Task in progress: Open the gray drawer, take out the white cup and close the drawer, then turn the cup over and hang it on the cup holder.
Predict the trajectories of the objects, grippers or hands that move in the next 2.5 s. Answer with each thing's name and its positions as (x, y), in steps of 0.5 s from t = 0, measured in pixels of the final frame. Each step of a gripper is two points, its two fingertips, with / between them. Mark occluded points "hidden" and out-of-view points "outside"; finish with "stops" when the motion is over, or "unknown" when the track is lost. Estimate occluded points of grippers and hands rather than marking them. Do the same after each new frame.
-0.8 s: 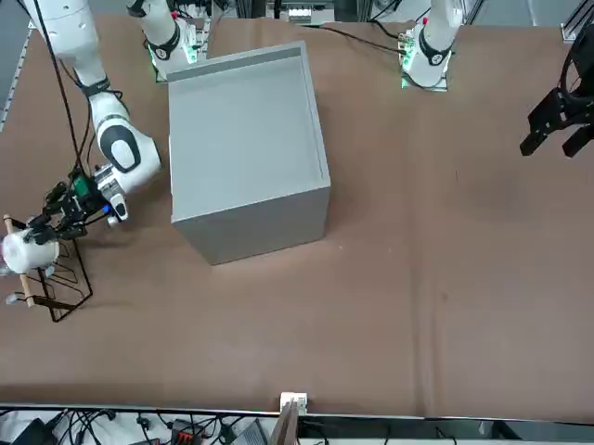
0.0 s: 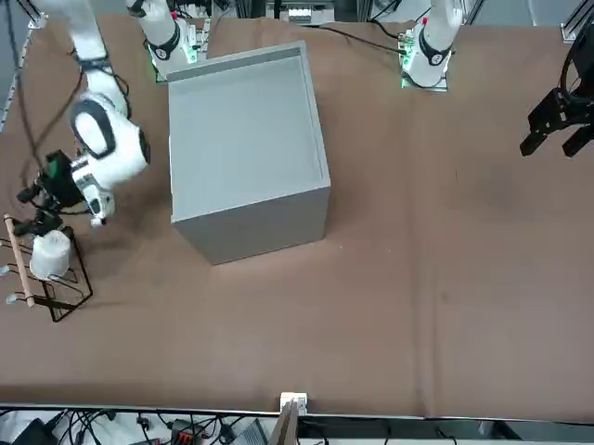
left gripper: (39, 233)/(17, 231) (8, 187)/(1, 179) (61, 145)/(27, 163) (79, 145)/(43, 163) (93, 148)/(55, 161) (95, 144)/(55, 154)

